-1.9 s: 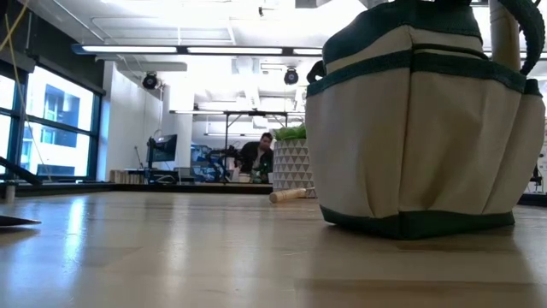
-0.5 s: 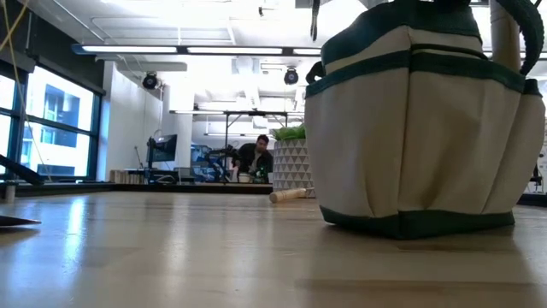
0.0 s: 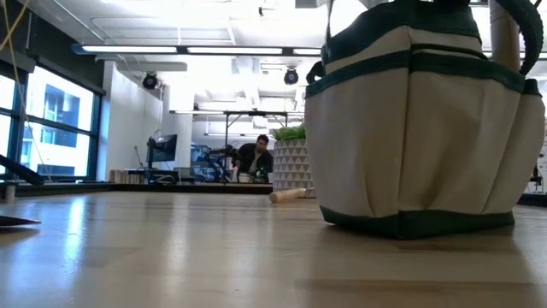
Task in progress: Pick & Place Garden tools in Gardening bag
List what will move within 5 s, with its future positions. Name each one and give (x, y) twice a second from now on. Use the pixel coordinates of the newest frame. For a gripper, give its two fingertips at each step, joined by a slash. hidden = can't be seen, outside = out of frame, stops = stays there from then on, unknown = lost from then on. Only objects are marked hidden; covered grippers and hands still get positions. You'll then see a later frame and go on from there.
beige and green gardening bag: (422, 124) (419, 124) (417, 123) (421, 122) (439, 126) (450, 125) stops
dark pruning shears with strap: (329, 7) (332, 17) (323, 19) (330, 47) (359, 73) (386, 77) (382, 68) (392, 69) (402, 70) (389, 71) (394, 73)
robot's left gripper: outside outside outside outside (356, 26)/(366, 18) (399, 27)/(429, 6) (394, 2)/outside outside (426, 12)/outside (408, 5)/outside outside

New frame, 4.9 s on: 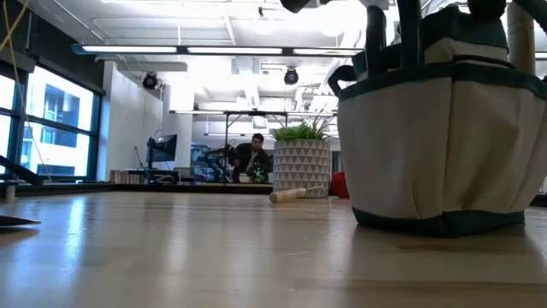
dark pruning shears with strap: (393, 73) (395, 73) (393, 73) (391, 74) (389, 74) (388, 74) (386, 74) (386, 74) (384, 75) (371, 82) (367, 85)
robot's left gripper: outside outside outside outside outside outside (218, 55)/(225, 61) (210, 93)/(211, 94) (170, 92)/(164, 74) (67, 36)/outside outside

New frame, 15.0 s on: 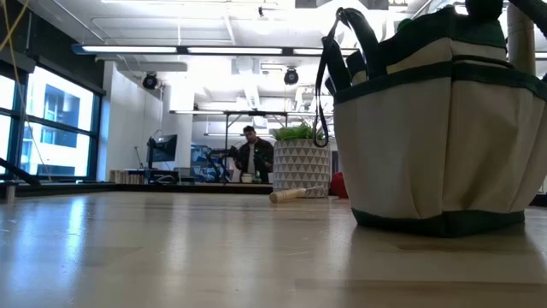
robot's left gripper: outside outside outside (155, 16)/outside (149, 25)/outside (153, 25)/outside (154, 25)/outside (154, 25)/outside (168, 34)/outside (167, 34)/outside (175, 26)/outside

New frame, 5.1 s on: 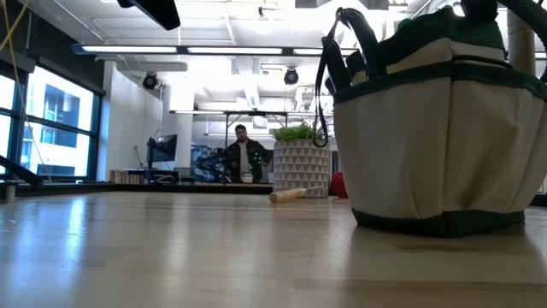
dark-bladed garden trowel: hidden hidden hidden hidden hidden hidden hidden (504, 29) (484, 14) (466, 20) (479, 18)
robot's left gripper: (174, 26)/outside (171, 29)/outside (179, 31)/outside (177, 30)/outside (175, 33)/outside (175, 41)/(157, 13) (197, 36)/outside stops
robot's right gripper: outside outside outside outside outside outside outside/(446, 9) (435, 0)/(437, 9) outside outside outside

